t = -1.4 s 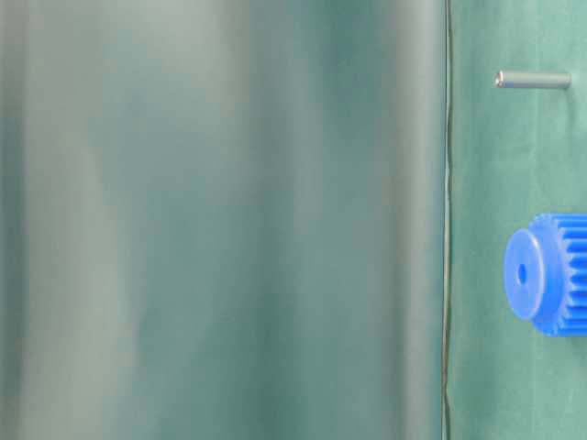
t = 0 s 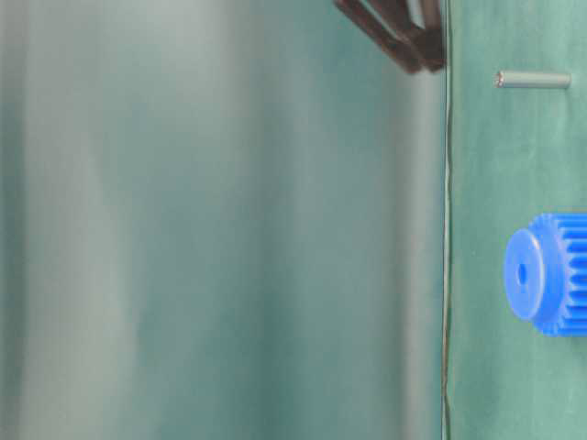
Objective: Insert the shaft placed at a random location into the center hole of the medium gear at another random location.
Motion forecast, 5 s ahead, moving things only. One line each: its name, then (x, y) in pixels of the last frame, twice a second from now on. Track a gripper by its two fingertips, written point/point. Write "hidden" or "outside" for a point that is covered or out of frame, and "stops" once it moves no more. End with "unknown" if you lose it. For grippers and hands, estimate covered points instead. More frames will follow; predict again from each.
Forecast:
silver metal shaft: (533, 80) (533, 80) (533, 80) (532, 80) (429, 83) (425, 90) (423, 213) (436, 268) (468, 267) (487, 266) (486, 269)
black robot gripper: (435, 71)/(414, 72) (494, 89)/(465, 85) (508, 95)/(495, 93) (504, 96)/(497, 94) (399, 97)/(393, 94) (395, 106)/(390, 103) (392, 227)/(387, 223) (404, 285)/(399, 281) (437, 286)/(432, 283) (455, 287)/(450, 284) (454, 290)/(449, 286)

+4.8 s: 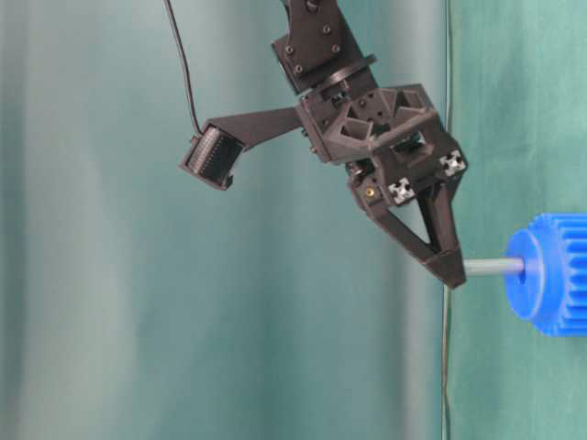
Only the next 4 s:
silver metal shaft: (486, 267) (485, 271) (484, 276) (484, 277) (484, 277) (485, 276) (512, 276) (535, 275) hidden
black robot gripper: (454, 288)/(449, 284) (454, 293)/(449, 289) (453, 298)/(449, 294) (453, 299)/(449, 296) (454, 299)/(449, 295) (454, 298)/(449, 294) (483, 298)/(478, 295) (508, 295)/(502, 292) (515, 292)/(510, 289)

